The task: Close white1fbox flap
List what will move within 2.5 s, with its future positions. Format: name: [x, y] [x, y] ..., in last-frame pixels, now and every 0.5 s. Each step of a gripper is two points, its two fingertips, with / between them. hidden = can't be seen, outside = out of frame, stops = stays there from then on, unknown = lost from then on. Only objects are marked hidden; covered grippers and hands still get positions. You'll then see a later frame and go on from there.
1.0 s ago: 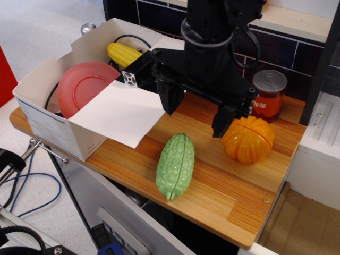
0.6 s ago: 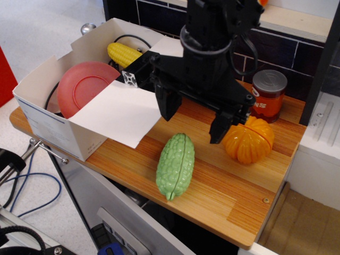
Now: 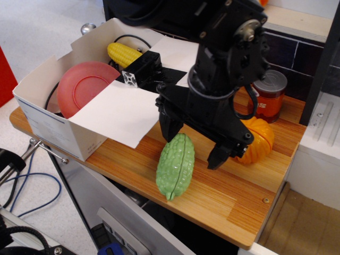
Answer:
white box flap: [146, 88] [141, 86] [132, 78] [113, 57] [101, 43] [91, 53]
black robot gripper: [168, 141]/[211, 168] [156, 143]/[195, 172] [142, 127]/[180, 158] [112, 79]/[144, 118] [57, 54]/[80, 92] [52, 71]/[69, 104]

